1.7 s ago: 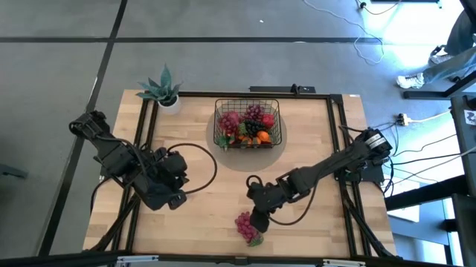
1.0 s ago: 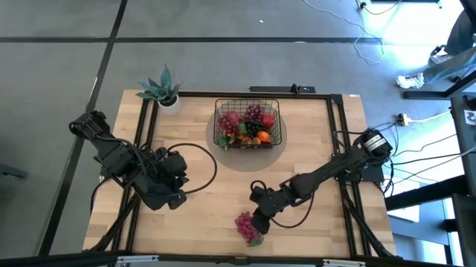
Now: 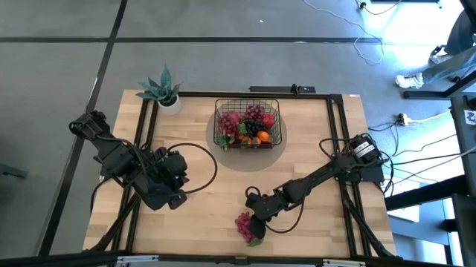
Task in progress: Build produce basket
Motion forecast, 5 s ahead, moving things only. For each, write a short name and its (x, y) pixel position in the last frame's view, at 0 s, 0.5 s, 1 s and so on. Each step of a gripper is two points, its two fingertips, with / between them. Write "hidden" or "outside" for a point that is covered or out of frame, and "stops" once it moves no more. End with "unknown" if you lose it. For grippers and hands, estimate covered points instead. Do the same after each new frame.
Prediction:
red grape bunch: (248, 229) (248, 229) (247, 229) (247, 228) (242, 201) (252, 149) (264, 116) stops
robot's left gripper: (187, 176)/(189, 180) (188, 176)/(189, 180) (187, 176)/(189, 180) (187, 176)/(189, 180) (187, 176)/(189, 180) (187, 176)/(189, 180) (188, 175)/(190, 179) (189, 173)/(191, 178) (189, 173)/(191, 178) (188, 173)/(190, 177) (169, 174)/(172, 175)
robot's right gripper: (248, 226)/(250, 222) (245, 223)/(247, 218) (247, 224)/(249, 220) (247, 222)/(247, 222) (243, 200)/(243, 200) (256, 148)/(256, 148) (268, 111)/(268, 111) (273, 111)/(273, 111) (268, 111)/(269, 110) (266, 108)/(269, 103) (255, 114)/(258, 109)

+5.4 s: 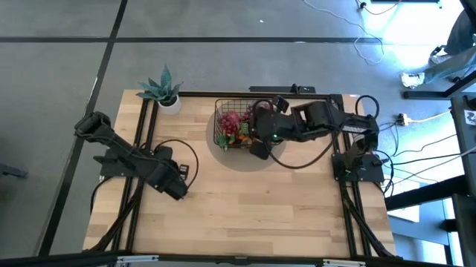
black grape bunch: (177, 176) (177, 173) (177, 172) (177, 171) (178, 171) (181, 169) (191, 144) (208, 122) (227, 111) stops
robot's left gripper: (162, 161)/(166, 161) (160, 160)/(164, 160) (161, 159)/(165, 159) (159, 161)/(163, 161) (162, 162)/(162, 162) (177, 160)/(177, 160) (192, 138)/(192, 138) (219, 102)/(219, 102) (234, 99)/(234, 99) (237, 103)/(237, 103) (236, 103)/(238, 105)
robot's right gripper: (252, 127)/(254, 121) (252, 139)/(255, 132) (252, 141)/(255, 134) (252, 141)/(255, 134) (253, 141)/(255, 134) (262, 149)/(264, 142) (269, 159)/(271, 152) (270, 159)/(271, 151) (270, 159)/(272, 151) (271, 150)/(274, 143) (271, 150)/(274, 143)

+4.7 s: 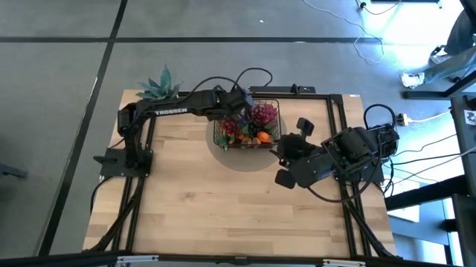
robot's left gripper: (237, 104)/(237, 104) (236, 102)/(238, 105) (226, 107)/(227, 107) (211, 138)/(211, 138) (183, 169)/(183, 169) (168, 176)/(168, 176) (161, 157)/(161, 157) (156, 156)/(156, 156) (153, 159)/(153, 159) (150, 155)/(150, 155) (129, 155)/(129, 155)
robot's right gripper: (271, 150)/(274, 143) (271, 150)/(274, 143) (276, 148)/(277, 147) (310, 142)/(310, 141) (312, 162)/(312, 162) (323, 167)/(323, 167) (324, 166)/(324, 166) (324, 166)/(324, 166) (323, 164)/(323, 164) stops

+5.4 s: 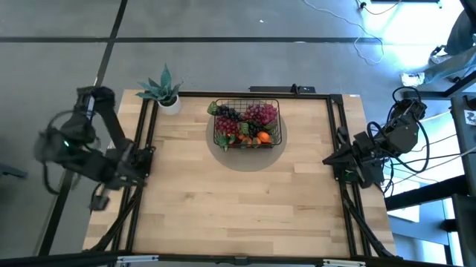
robot's left gripper: (143, 185)/(143, 185) (190, 179)/(190, 179) (181, 167)/(181, 167) (169, 160)/(169, 160) (170, 164)/(170, 164) (179, 173)/(179, 173) stops
robot's right gripper: (323, 163)/(323, 163) (324, 165)/(324, 165) (325, 165)/(325, 165) (324, 164)/(324, 164) (320, 168)/(320, 168) (309, 178)/(309, 178) stops

